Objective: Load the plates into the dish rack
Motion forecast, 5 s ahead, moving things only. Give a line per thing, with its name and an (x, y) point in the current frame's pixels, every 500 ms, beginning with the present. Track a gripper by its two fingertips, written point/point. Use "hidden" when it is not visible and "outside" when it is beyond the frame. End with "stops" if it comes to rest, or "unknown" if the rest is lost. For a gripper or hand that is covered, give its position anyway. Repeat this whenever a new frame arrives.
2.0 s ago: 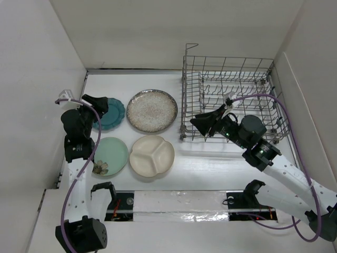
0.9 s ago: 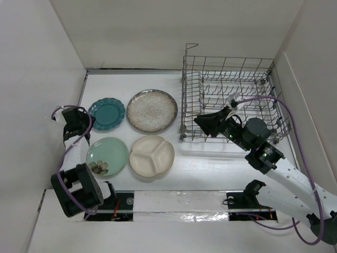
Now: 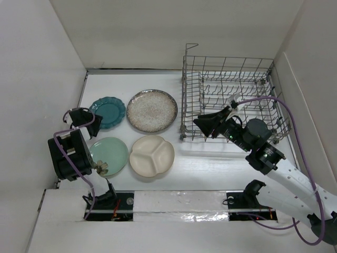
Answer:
teal scalloped plate: (107, 113) (107, 111) (102, 113) (100, 114) (103, 112) (106, 108) (113, 103) (118, 98) (123, 95) (120, 90) (138, 75)
robot's left gripper: (99, 127)/(102, 118) (101, 125)/(101, 123) (90, 120)/(90, 119) (86, 118)/(87, 116) (88, 115)/(89, 114) (89, 110)/(90, 109) (95, 106)/(95, 104) (97, 101)/(98, 100) (100, 98)/(101, 97) (95, 97)/(101, 92) (91, 92)/(98, 89)
robot's right gripper: (193, 119)/(197, 116) (192, 119)/(196, 117) (186, 123)/(188, 121) (173, 123)/(176, 120) (140, 117)/(145, 114) (126, 112)/(136, 109) (126, 107)/(136, 105) (126, 106)/(133, 104) (138, 99)/(138, 99) (136, 97)/(137, 96) (147, 79)/(148, 79)

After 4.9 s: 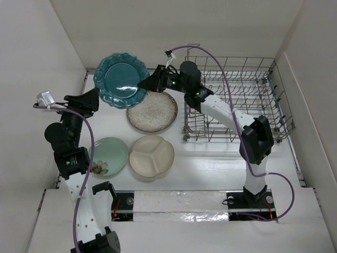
teal scalloped plate: (122, 81) (210, 49) (272, 66) (282, 84) (278, 95) (274, 105) stops
robot's left gripper: (89, 92)/(96, 87) (114, 95)/(115, 95) (142, 120)/(143, 121) (137, 126)/(141, 128) (137, 126)/(141, 128) (137, 126)/(140, 128) (136, 125)/(139, 127) (138, 123)/(142, 124) (130, 116)/(131, 116) (123, 109)/(128, 109) (126, 115)/(132, 115)
robot's right gripper: (139, 83)/(140, 83) (220, 58)/(221, 58) (285, 73)/(287, 74) (293, 88)/(295, 88) (289, 96)/(292, 96) (284, 106)/(286, 106) (277, 99)/(289, 101) (279, 65)/(283, 66) (184, 125)/(184, 125) (175, 163)/(183, 162) (165, 157)/(172, 159)

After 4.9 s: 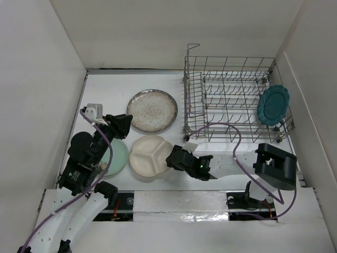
cream divided plate: (152, 156) (149, 155) (154, 159) (158, 162) (158, 161) (167, 128) (228, 85) (263, 71) (263, 81) (261, 90) (259, 96)
robot's left gripper: (126, 114)/(132, 115) (125, 117)/(130, 118) (124, 117)/(130, 118) (125, 116)/(130, 117) (124, 116)/(130, 117) (124, 116)/(129, 117) (126, 117)/(131, 118) (126, 119)/(132, 121) stops
robot's right gripper: (167, 159)/(175, 160) (167, 157)/(170, 158) (170, 160)/(170, 161) (178, 156)/(179, 156) (176, 149)/(178, 149) (188, 116)/(189, 116) (259, 69)/(260, 69) (292, 61)/(294, 61) (283, 72)/(284, 72) (280, 77)/(282, 77) (278, 85)/(280, 84)

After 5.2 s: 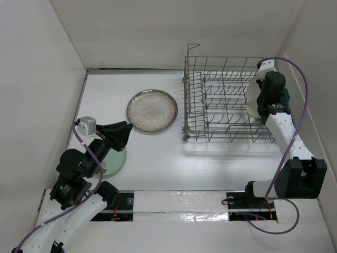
cream divided plate: (258, 97) (256, 100) (255, 102) stops
robot's left gripper: (127, 121)/(132, 123) (126, 121)/(131, 123) (126, 122)/(131, 124) (126, 121)/(132, 124) (123, 120)/(124, 120) (100, 115)/(103, 115) (97, 116)/(103, 115) (101, 115)/(108, 114) stops
robot's right gripper: (278, 85)/(279, 85) (274, 87)/(275, 87) (269, 90)/(273, 89) (265, 92)/(274, 90) (245, 68)/(245, 68) (154, 121)/(154, 121) (128, 150)/(133, 148) (125, 155)/(129, 155) (125, 154)/(129, 154) (120, 151)/(124, 151) (115, 153)/(119, 153)

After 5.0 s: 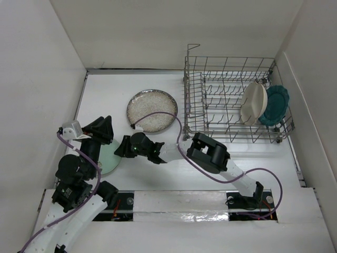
light green flower plate: (101, 155) (105, 151) (119, 131) (226, 84) (257, 83) (250, 90) (242, 100) (237, 105) stops
robot's left gripper: (103, 116)/(109, 115) (101, 117)/(107, 116) (98, 117)/(105, 116) (99, 117)/(106, 116) (104, 116)/(110, 116) (106, 116)/(112, 115) (106, 116)/(112, 115) (114, 114)/(124, 113) (134, 117)/(143, 114) (129, 121)/(135, 115) (127, 129)/(132, 124)
robot's right gripper: (115, 153)/(119, 153) (119, 153)/(119, 153) (129, 135)/(129, 135) (248, 77)/(248, 77) (269, 82)/(269, 82) (263, 89)/(263, 89) (253, 95)/(253, 95) (244, 100)/(246, 100) (236, 90)/(251, 92) (219, 101)/(219, 101) (212, 107)/(212, 107)

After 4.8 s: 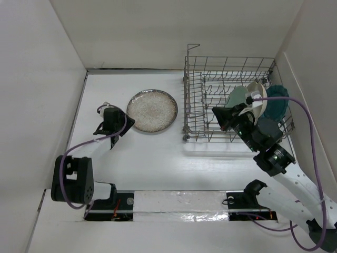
speckled dark-rimmed plate: (152, 111) (153, 111) (153, 112) (154, 115) (156, 117) (158, 119) (155, 122) (151, 126) (147, 129) (147, 133) (152, 140)
robot's left gripper: (127, 126)/(133, 120) (131, 125)/(135, 120) (135, 125)/(136, 124) (139, 138)/(139, 137) (141, 141)/(142, 137) (146, 138)/(149, 132) (146, 133)/(146, 132) (141, 138)/(141, 137) (132, 145)/(132, 144) (131, 148)/(131, 147) (135, 153)/(136, 152)
robot's right gripper: (213, 107)/(213, 107) (210, 107)/(210, 107) (210, 107)/(210, 107) (208, 110)/(208, 110) (205, 112)/(205, 112) (202, 113)/(202, 113) (203, 113)/(203, 113) (192, 118)/(193, 118) (171, 141)/(178, 136) (178, 157)/(186, 159) (170, 156)/(177, 162)

